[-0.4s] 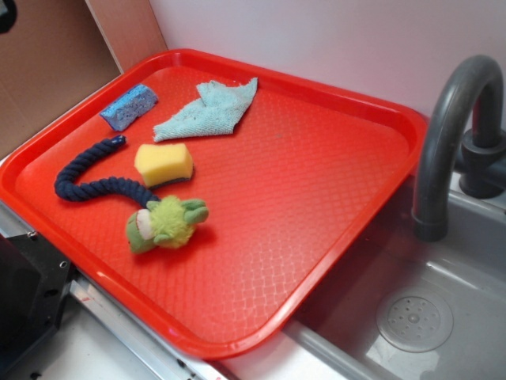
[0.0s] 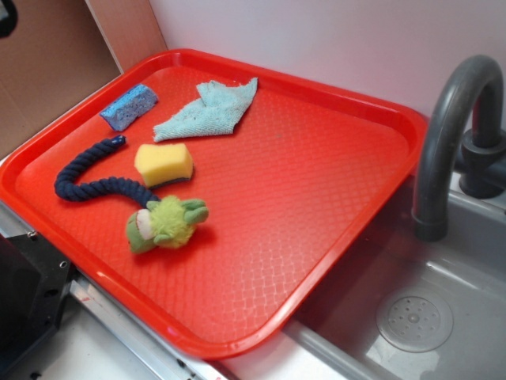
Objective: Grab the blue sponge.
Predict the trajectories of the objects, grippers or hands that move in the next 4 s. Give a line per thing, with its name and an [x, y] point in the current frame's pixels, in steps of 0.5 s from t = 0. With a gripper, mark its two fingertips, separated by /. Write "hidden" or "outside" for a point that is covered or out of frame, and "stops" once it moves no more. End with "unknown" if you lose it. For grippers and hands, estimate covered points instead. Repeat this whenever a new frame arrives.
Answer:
blue sponge: [129, 108] [129, 108] [129, 108] [129, 108] [129, 108] [129, 108] [129, 108] [130, 108] [105, 66]
robot's right gripper: outside/[1, 27] [16, 11]/[75, 7] [55, 29]/[104, 31] [75, 55]/[121, 59] [93, 82]/[136, 88] [101, 94]/[143, 100] [105, 103]/[146, 110] [116, 106]/[139, 110] [103, 65]/[127, 66]

